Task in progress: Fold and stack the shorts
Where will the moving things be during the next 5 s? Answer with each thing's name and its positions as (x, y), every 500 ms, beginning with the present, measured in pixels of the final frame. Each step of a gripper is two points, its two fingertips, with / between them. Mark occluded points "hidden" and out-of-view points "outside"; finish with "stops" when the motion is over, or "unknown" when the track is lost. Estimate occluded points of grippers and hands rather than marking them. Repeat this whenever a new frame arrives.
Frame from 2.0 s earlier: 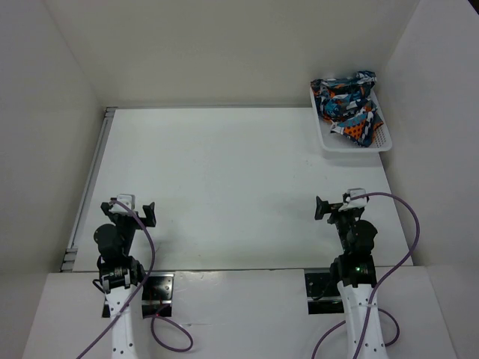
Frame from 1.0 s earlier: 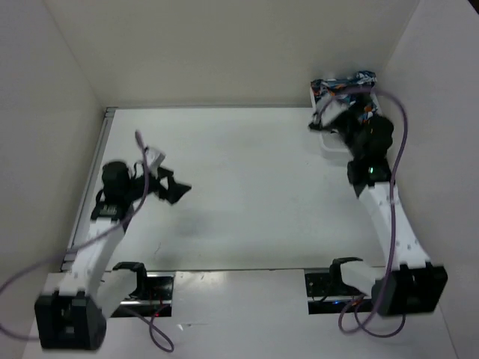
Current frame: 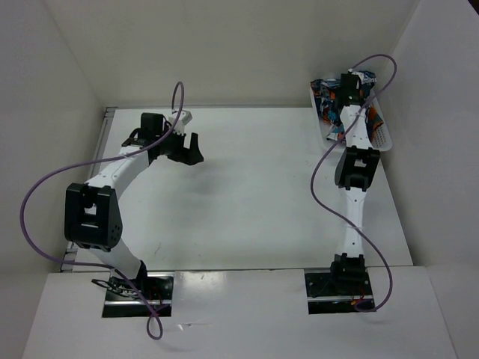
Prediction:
colorful patterned shorts: (348, 106) (347, 104) (339, 73) (261, 172) (244, 186) (244, 186) (245, 186) (246, 186) (250, 183) (250, 182) (241, 176)
robot's left gripper: (186, 153)/(203, 159) (179, 156)/(198, 165) (162, 162)/(183, 172) (128, 155)/(154, 162) (123, 161)/(150, 166) (116, 166)/(143, 170) (140, 176)/(162, 178) (172, 191)/(191, 196) (180, 200)/(196, 206) (190, 203)/(190, 203) (180, 192)/(180, 192)
robot's right gripper: (339, 110)/(339, 110) (344, 89)/(344, 89) (335, 7)/(335, 7) (273, 77)/(295, 73) (243, 199)/(254, 177) (258, 224)/(259, 222) (298, 193)/(311, 180) (290, 196)/(300, 179) (284, 239)/(284, 217) (283, 246)/(282, 230) (275, 216)/(275, 216)

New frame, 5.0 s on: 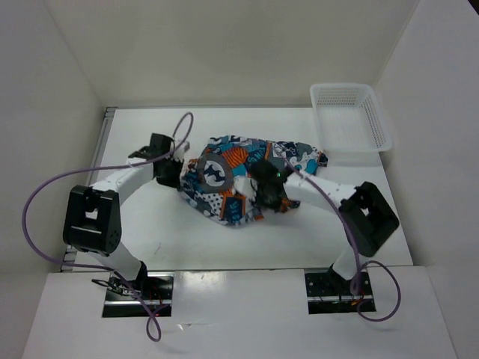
colorful patterned shorts: (241, 176) (185, 97) (178, 95) (187, 124) (200, 159) (202, 160) (194, 172) (191, 177) stops
robot's left gripper: (178, 186)/(178, 186) (118, 68)/(118, 68) (83, 58)/(83, 58) (91, 56)/(91, 56) (153, 107)/(153, 107) (158, 111)/(158, 111) (135, 130)/(135, 130) (135, 141)/(135, 141) (129, 143)/(136, 142) (133, 144)/(145, 143) (130, 150)/(144, 148)
robot's right gripper: (271, 206)/(271, 206) (272, 55)/(272, 55) (278, 50)/(278, 50) (289, 43)/(289, 43) (251, 91)/(251, 91) (259, 94)/(259, 94) (217, 165)/(217, 165) (192, 205)/(196, 187) (244, 178)/(263, 170) (234, 191)/(252, 186) (239, 195)/(239, 195)

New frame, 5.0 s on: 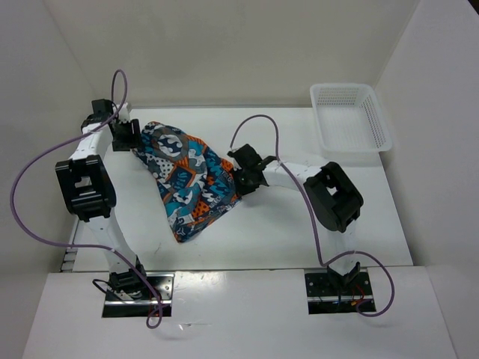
colorful patterned shorts: (189, 177) (242, 164) (249, 164) (252, 160) (253, 160) (255, 158) (253, 157) (251, 156) (252, 157) (255, 158) (255, 167)
robot's left gripper: (131, 149)/(144, 147) (135, 154)/(149, 152) (174, 166)/(188, 166) (174, 179)/(190, 180) (193, 183)/(206, 184) (207, 148)/(207, 148) (207, 155)/(218, 156) (169, 139)/(184, 139) (177, 153)/(192, 153) (203, 158)/(203, 158) (212, 175)/(215, 176)
robot's right gripper: (238, 195)/(238, 195) (271, 145)/(290, 137) (269, 172)/(288, 158) (286, 197)/(297, 185) (294, 199)/(300, 191) (294, 197)/(294, 197) (292, 191)/(292, 191) stops

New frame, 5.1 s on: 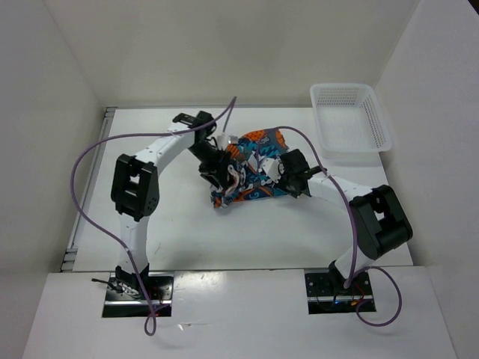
colorful patterned shorts: (254, 169) (251, 176) (250, 177) (249, 178) (249, 179) (248, 179) (238, 176) (210, 163) (208, 164) (208, 172) (208, 182)
robot's left gripper: (221, 188)/(227, 188) (215, 181)/(225, 182) (211, 167)/(227, 174) (212, 189)/(223, 194) (209, 177)/(223, 183) (210, 193)/(219, 198) (186, 187)/(186, 187) (160, 185)/(160, 185) (155, 187)/(155, 187) (149, 212)/(149, 212) (122, 202)/(133, 196)
robot's right gripper: (291, 189)/(291, 189) (292, 191)/(292, 191) (293, 193)/(293, 193) (294, 194)/(294, 194) (294, 194)/(294, 194) (294, 194)/(294, 194) (290, 187)/(290, 187) (273, 155)/(273, 155) (272, 157)/(272, 157) (271, 188)/(271, 188) (266, 187)/(274, 171)

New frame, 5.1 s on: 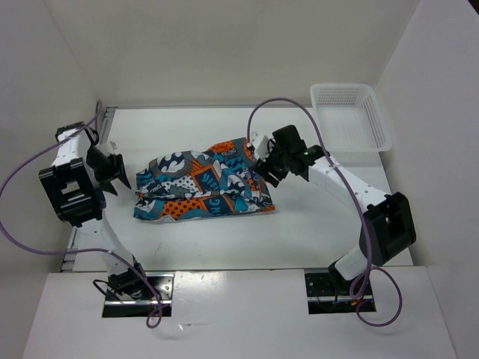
colorful patterned shorts: (208, 184) (208, 184) (209, 184) (210, 184) (210, 182) (208, 164) (207, 159) (201, 174) (196, 178) stops
robot's left gripper: (118, 194)/(131, 188) (134, 198)/(149, 193) (150, 199)/(150, 199) (150, 196)/(150, 196) (145, 186)/(145, 186) (134, 125)/(134, 125) (143, 151)/(143, 151) (135, 173)/(135, 173) (131, 129)/(131, 129) (130, 151)/(130, 151) (124, 167)/(134, 165)
robot's right gripper: (265, 181)/(273, 166) (250, 193)/(257, 178) (252, 196)/(259, 182) (254, 207)/(258, 196) (260, 187)/(260, 187) (264, 106)/(264, 106) (260, 117)/(260, 117) (247, 196)/(247, 196) (226, 180)/(226, 180) (209, 215)/(209, 211) (223, 201)/(228, 182)

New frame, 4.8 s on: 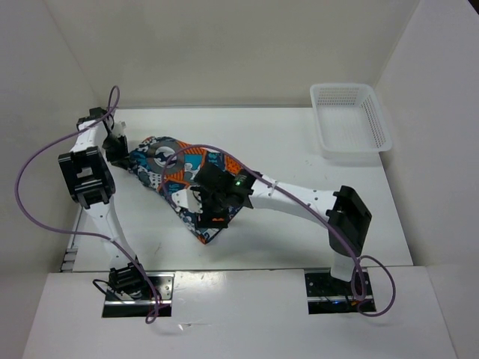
colorful patterned shorts: (194, 182) (195, 180) (195, 180) (198, 172) (216, 158) (216, 157) (215, 158) (219, 160) (229, 161) (232, 162) (233, 162)
robot's left gripper: (128, 168)/(131, 168) (119, 160)/(135, 156) (122, 173)/(139, 169) (130, 175)/(133, 174) (154, 195)/(164, 191) (152, 203)/(163, 197) (141, 188)/(157, 182) (152, 193)/(154, 192) (151, 170)/(168, 163) (172, 166)/(182, 165) (170, 165)/(178, 165)
robot's right gripper: (212, 226)/(209, 204) (244, 171)/(259, 162) (246, 190)/(263, 186) (254, 169)/(254, 169) (256, 127)/(275, 124) (261, 174)/(280, 176) (263, 183)/(272, 185) (274, 185)/(274, 185) (294, 180)/(294, 180) (295, 179)/(295, 179) (291, 182)/(300, 179)

